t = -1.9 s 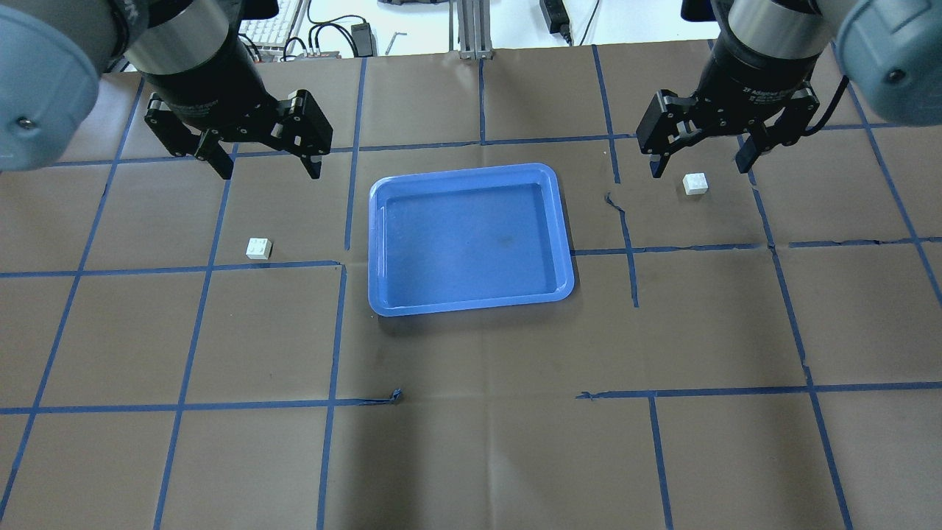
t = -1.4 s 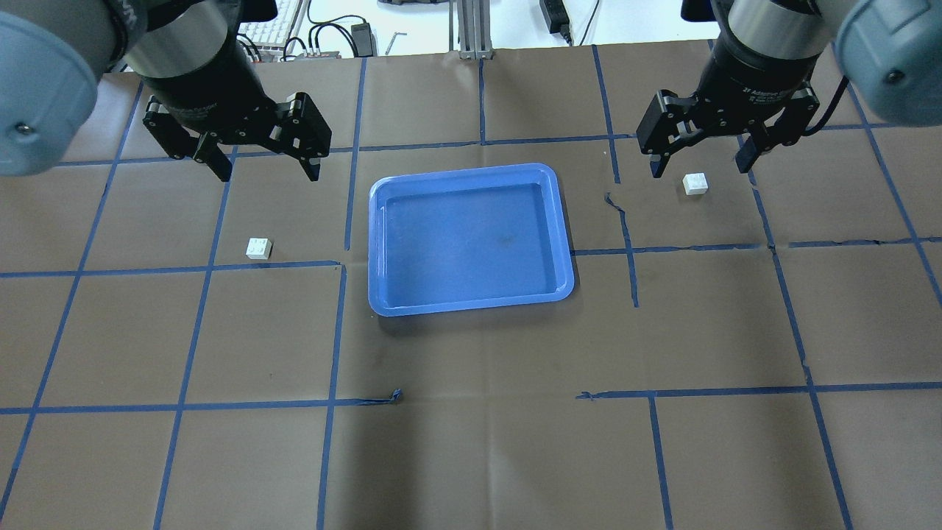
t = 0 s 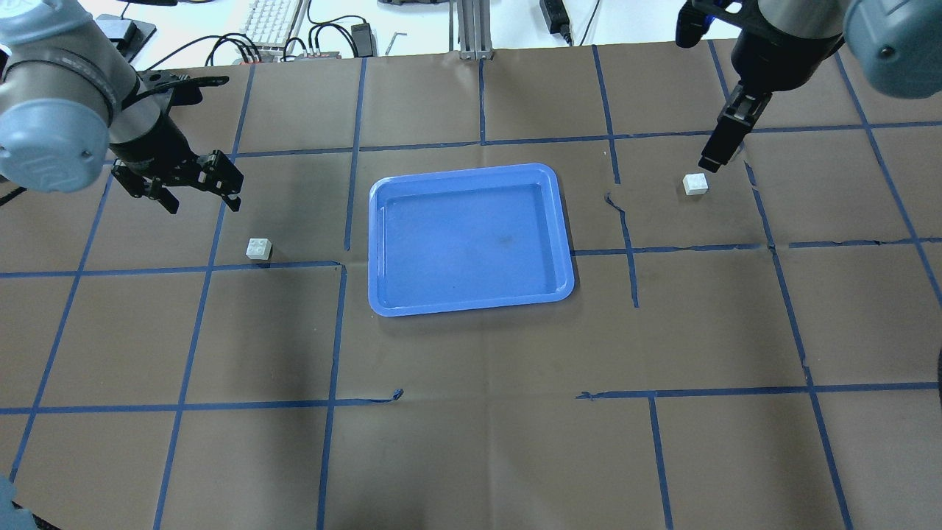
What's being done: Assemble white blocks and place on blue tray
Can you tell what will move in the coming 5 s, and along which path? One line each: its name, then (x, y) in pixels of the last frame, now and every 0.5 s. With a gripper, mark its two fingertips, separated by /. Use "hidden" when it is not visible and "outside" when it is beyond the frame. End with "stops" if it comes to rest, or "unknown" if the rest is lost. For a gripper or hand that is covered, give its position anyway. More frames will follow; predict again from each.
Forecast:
small white block: (259, 249) (259, 249) (258, 248) (271, 244) (332, 230) (393, 236) (424, 247) hidden hidden hidden (452, 255)
small white block: (695, 184) (695, 184) (695, 184) (695, 184) (695, 184) (695, 184) (695, 185) (696, 186) (697, 186) (703, 167) (705, 143)
robot's left gripper: (178, 208)/(235, 205) (220, 239)/(269, 238) (234, 247)/(276, 246) (247, 243)/(265, 243) (298, 215)/(316, 219) (401, 231)/(414, 243) (429, 233)/(433, 250) (447, 239)/(450, 256) (451, 243)/(453, 260) (450, 234)/(454, 267) (430, 215)/(438, 260)
robot's right gripper: (706, 166)/(737, 117) (768, 124)/(759, 71) (792, 103)/(773, 56) (772, 129)/(757, 86) (737, 158)/(725, 116) (717, 185)/(704, 144) (712, 200)/(697, 160) (707, 202)/(695, 169) (704, 194)/(699, 179) (714, 171)/(710, 155) (710, 152)/(705, 136)

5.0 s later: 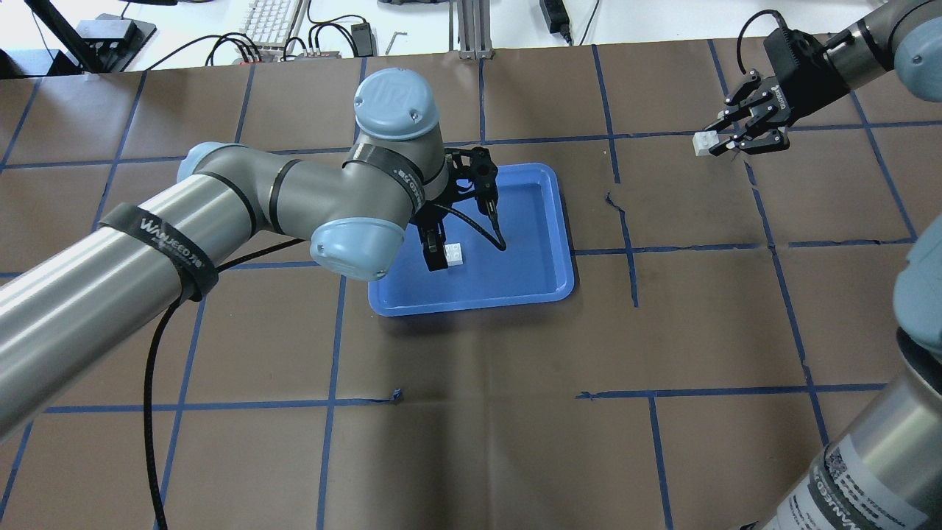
small white block: (705, 143) (625, 162) (545, 181) (500, 205) (483, 230) (476, 244) (473, 249) stops
robot's left gripper: (430, 215)/(438, 260) (373, 198)/(389, 253) (288, 182)/(339, 223) (255, 164)/(328, 165) (249, 163)/(324, 159) (246, 162)/(322, 158) (244, 166)/(320, 162) stops
robot's right gripper: (710, 152)/(705, 136) (635, 173)/(630, 155) (546, 191)/(544, 173) (494, 218)/(494, 200) (486, 241)/(486, 223) (479, 253)/(478, 236) (474, 259)/(473, 241) stops

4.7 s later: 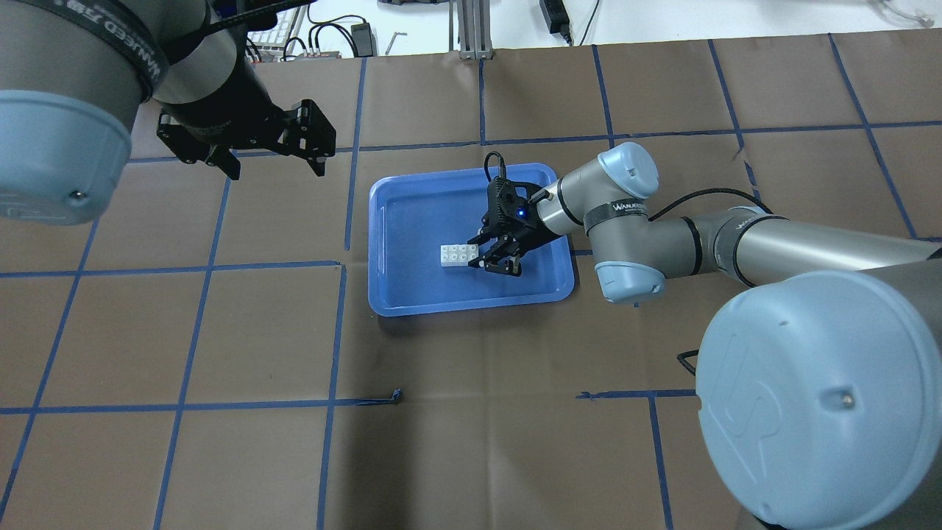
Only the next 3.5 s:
robot's right gripper: (473, 263)/(472, 246) (473, 264)/(472, 244) (473, 264)/(472, 241) (477, 240)/(479, 200) (498, 212)/(510, 167) (548, 201)/(579, 163) (592, 200)/(645, 169) (640, 183)/(712, 164)

